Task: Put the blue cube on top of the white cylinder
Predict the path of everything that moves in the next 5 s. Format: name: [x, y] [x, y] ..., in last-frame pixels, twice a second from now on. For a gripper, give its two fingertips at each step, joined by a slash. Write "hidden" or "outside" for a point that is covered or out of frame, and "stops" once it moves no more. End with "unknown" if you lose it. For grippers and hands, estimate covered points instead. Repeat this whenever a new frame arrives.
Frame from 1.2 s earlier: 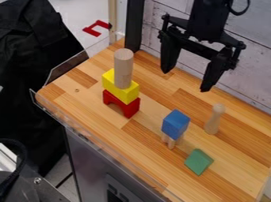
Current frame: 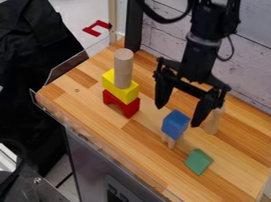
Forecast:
blue cube: [175, 124] [175, 124] [175, 124] [177, 115] [173, 75] [152, 32] [130, 21] [122, 25] [121, 32] [120, 38] [120, 42]
black robot gripper: [160, 107]/[195, 125] [159, 112]/[191, 129] [159, 118]/[188, 132] [161, 112]/[187, 124] [158, 74]/[183, 83] [134, 32]/[161, 40] [112, 21]/[139, 28] [105, 25]/[130, 31] [104, 32]/[130, 37] [103, 38]/[128, 43] [103, 41]/[128, 47]

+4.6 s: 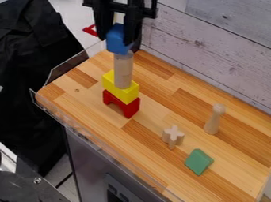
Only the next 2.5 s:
blue cube: [120, 39] [120, 43] [122, 49] stops
black robot gripper: [102, 39]/[127, 44] [102, 41]/[129, 48] [100, 41]/[136, 49] outside [149, 52]/[190, 70] [149, 68]/[186, 87]

